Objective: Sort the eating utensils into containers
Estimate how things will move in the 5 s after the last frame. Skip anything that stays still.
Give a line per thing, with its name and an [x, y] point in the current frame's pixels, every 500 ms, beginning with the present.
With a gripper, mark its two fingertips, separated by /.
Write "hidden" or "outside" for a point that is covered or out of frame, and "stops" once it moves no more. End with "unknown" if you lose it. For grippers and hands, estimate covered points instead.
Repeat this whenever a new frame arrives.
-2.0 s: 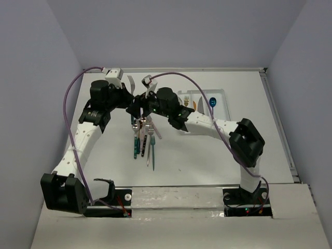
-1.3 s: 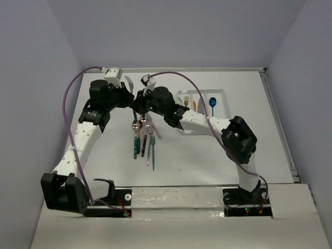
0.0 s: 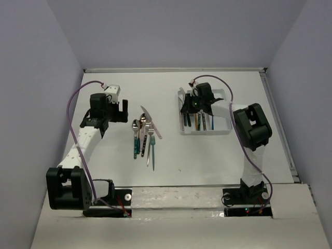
knife with pink handle: [151, 121] [151, 121] [151, 121] [151, 121] [151, 121] [154, 120] [164, 129] [167, 132] [167, 132] [173, 130] [200, 95]
robot's left gripper: [111, 111]/[128, 114] [111, 112]/[128, 114] [110, 112]/[127, 114] [99, 114]/[116, 114] [100, 115]/[117, 115] [100, 115]/[117, 115] [100, 115]/[116, 115] stops
robot's right gripper: [180, 111]/[182, 111] [183, 111]/[187, 110] [187, 106]/[191, 106] [146, 124]/[151, 120] [157, 133]/[162, 130] [158, 128]/[159, 127] [169, 140]/[172, 139] [167, 137]/[171, 135] [167, 130]/[168, 130] [172, 128]/[172, 128] [198, 94]/[198, 94]

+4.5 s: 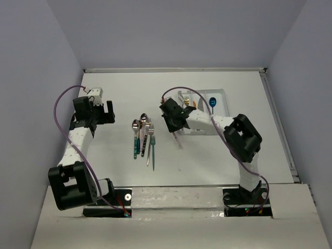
knife with pink handle: [173, 130] [200, 95] [199, 109] stops
teal plastic fork: [153, 151] [153, 151] [153, 151] [153, 151] [153, 151] [157, 151] [161, 151] [170, 141] [195, 101] [189, 113] [191, 115]
robot's right gripper: [172, 128]/[172, 128] [198, 94]/[198, 94] [200, 107]/[200, 107] [197, 106]/[205, 105] [152, 131]/[160, 128] [151, 148]/[158, 145] [156, 148]/[159, 146] [165, 146]/[165, 146] [194, 92]/[194, 92] [187, 110]/[190, 109] [172, 114]/[181, 111]

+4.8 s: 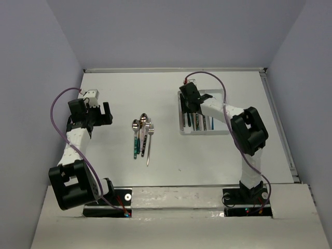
all-silver fork: [150, 143] [150, 143] [150, 143] [156, 143] [165, 138] [173, 128] [181, 119] [187, 113] stops
robot's left gripper: [96, 117]/[112, 116] [96, 117]/[112, 117] [95, 118]/[111, 117] [95, 118]/[111, 117] [95, 118]/[111, 117] [94, 118]/[111, 117] [93, 118]/[110, 118] [76, 96]/[97, 97] [81, 120]/[100, 120] [80, 120]/[99, 119] [79, 120]/[98, 119]
robot's right gripper: [185, 109]/[193, 108] [139, 138]/[149, 132] [147, 139]/[153, 135] [154, 139]/[154, 139] [163, 130]/[163, 130] [191, 93]/[191, 93] [182, 104]/[188, 103] [169, 109]/[178, 107] [142, 137]/[149, 133] [142, 135]/[148, 132] [144, 132]/[148, 130]

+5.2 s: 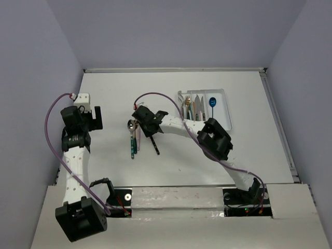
fork with black handle: [150, 136] [169, 134] [185, 91] [184, 107] stops
spoon with pink handle: [139, 130] [139, 130] [139, 130] [139, 130] [139, 130] [139, 130] [139, 129] [145, 129] [161, 129] [173, 123] [198, 111]
robot's right gripper: [149, 133]/[152, 132] [168, 130]/[168, 130] [183, 87]/[183, 87] [183, 101]/[190, 100] [140, 109]/[150, 104] [136, 131]/[141, 126] [137, 131]/[143, 126] [142, 130]/[146, 127] [165, 134]/[165, 134] [168, 118]/[168, 118] [217, 96]/[217, 96]

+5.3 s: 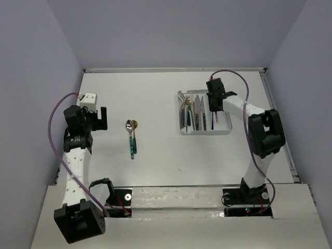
spoon with pink handle: [215, 103] [218, 111] stops
gold spoon with dark green handle: [134, 136] [134, 136] [134, 136] [136, 136] [139, 134] [150, 134] [178, 112] [208, 92] [213, 106] [213, 111] [213, 111]
robot's left gripper: [86, 117]/[105, 118] [88, 116]/[107, 118] [87, 116]/[106, 118] [86, 116]/[105, 118] [86, 116]/[105, 118] [85, 117]/[104, 118] [85, 117]/[104, 118] [85, 116]/[104, 118] [98, 115]/[115, 119] [125, 118]/[140, 124] [124, 132]/[137, 132]
robot's right gripper: [216, 108]/[217, 108] [212, 112]/[221, 111] [137, 124]/[146, 119] [134, 141]/[140, 136] [139, 143]/[144, 138] [156, 140]/[157, 139] [160, 130]/[161, 129] [209, 102]/[210, 102] [215, 115]/[216, 114] [212, 114]/[221, 113] [212, 108]/[222, 108]

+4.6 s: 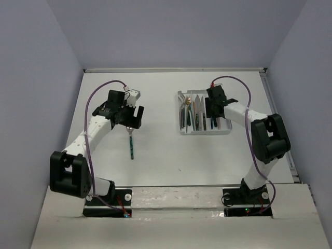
silver spoon with green handle: [131, 138] [131, 138] [131, 130] [133, 110] [134, 90] [135, 89] [139, 93] [217, 92] [215, 104] [213, 109] [212, 110]
robot's left gripper: [126, 120]/[141, 124] [124, 133]/[137, 133] [132, 136]/[133, 136] [135, 126]/[136, 126] [136, 84]/[137, 83] [136, 87]/[137, 87] [130, 91]/[145, 89] [117, 100]/[132, 97] [119, 108]/[133, 106] stops
robot's right gripper: [212, 114]/[221, 113] [212, 108]/[222, 108] [212, 111]/[222, 111] [207, 108]/[217, 107] [146, 104]/[155, 96] [134, 106]/[139, 102] [139, 105]/[140, 105] [212, 102]/[213, 102] [212, 113]/[212, 114] [209, 116]/[212, 117] [215, 112]/[219, 113]

